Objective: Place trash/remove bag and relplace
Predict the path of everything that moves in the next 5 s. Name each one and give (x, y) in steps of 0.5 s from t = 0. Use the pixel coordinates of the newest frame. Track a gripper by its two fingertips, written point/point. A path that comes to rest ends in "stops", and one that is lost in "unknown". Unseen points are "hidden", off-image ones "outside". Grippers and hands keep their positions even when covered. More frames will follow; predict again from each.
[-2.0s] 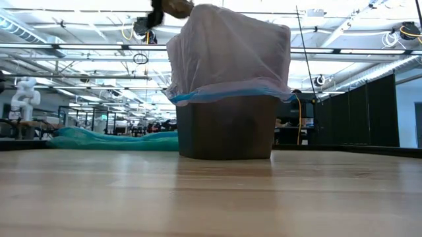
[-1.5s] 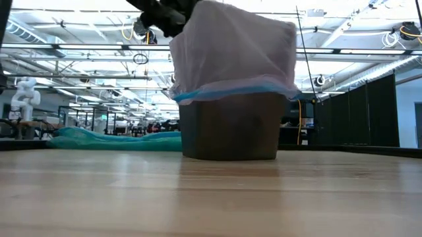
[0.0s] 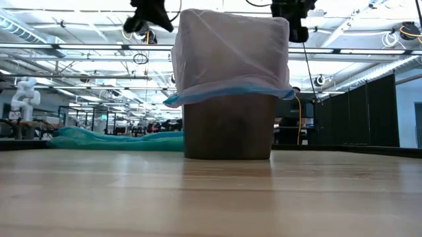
pink trash bag with blue drawstring: (231, 59) (231, 59) (231, 59) (231, 59) (231, 59) (231, 59) (231, 58) (231, 57) (230, 55) (225, 46) (214, 39)
dark translucent waste bin: (231, 86) (231, 86) (231, 86) (231, 86) (231, 86) (231, 86) (231, 86) (231, 86) (231, 86) (226, 86) (216, 88)
robot's left gripper: (171, 30)/(171, 30) (157, 40)/(157, 40) (157, 80)/(157, 79) (160, 103)/(169, 90) (167, 114)/(175, 100) (171, 108)/(171, 108) (173, 105)/(173, 105) (173, 105)/(173, 105) (176, 88)/(176, 88) (169, 30)/(169, 30) outside
robot's right gripper: (275, 38)/(275, 39) (271, 41)/(271, 41) (272, 44)/(272, 44) (272, 44)/(272, 44) (272, 69)/(272, 69) (268, 69)/(268, 69) (261, 71)/(264, 81) (253, 84)/(256, 94) (253, 93)/(253, 93) (258, 62)/(258, 62) (245, 32)/(245, 32)

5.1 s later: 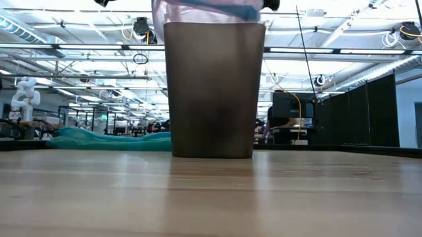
robot's right gripper: (244, 26)/(244, 26) (239, 15)/(239, 16) (259, 15)/(263, 27) (252, 47)/(255, 61) (242, 28)/(242, 28) outside (232, 4)/(232, 4) (233, 6)/(233, 6) (227, 19)/(227, 19) outside outside

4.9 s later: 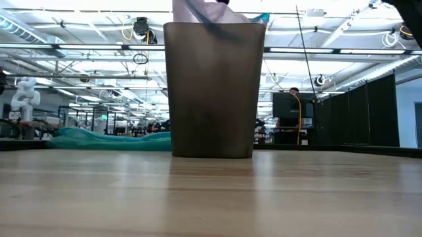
robot's right gripper: outside (171, 3)/(171, 4) (167, 11)/(167, 11) (174, 23)/(174, 23) (175, 15)/(175, 15) (175, 15)/(175, 15) (177, 18)/(177, 18) (174, 36)/(174, 36) (174, 42)/(174, 42) (176, 36)/(176, 36) (182, 2)/(183, 13)

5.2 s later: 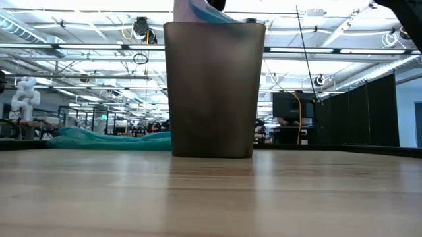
pink trash bag with blue drawstring: (206, 43) (205, 43) (205, 43) (205, 43) (204, 43) (200, 36) (198, 31) stops
robot's right gripper: outside/(187, 1) outside/(220, 2) (252, 16)/(254, 31) (255, 36)/(256, 46) (245, 37)/(245, 37) outside outside outside outside outside outside

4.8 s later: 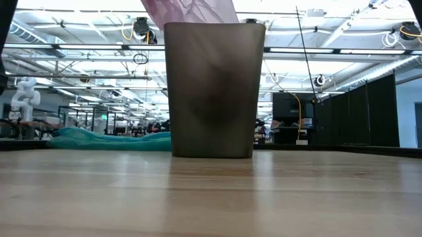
pink trash bag with blue drawstring: (198, 28) (196, 28) (195, 24) (190, 29) (192, 33) (194, 37) (195, 37) (196, 36) (195, 37) (194, 37) (190, 38)
robot's right gripper: outside outside outside outside (178, 15)/(178, 15) (178, 35)/(178, 35) (179, 35)/(179, 35) (195, 5)/(196, 14) outside outside/(174, 2) outside/(147, 17)

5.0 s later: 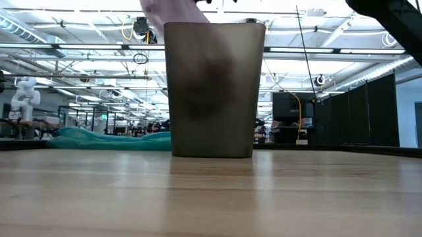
pink trash bag with blue drawstring: (190, 38) (194, 26) (205, 9) (234, 13) (277, 21) (304, 35) (316, 80) (321, 112) (317, 125) (314, 132) (313, 129)
robot's right gripper: outside/(147, 17) (138, 9)/(138, 10) outside outside outside (277, 10)/(277, 10) (292, 53)/(292, 53) (308, 91)/(308, 91) (314, 118)/(314, 118) (317, 148)/(317, 148) (304, 134)/(308, 136)

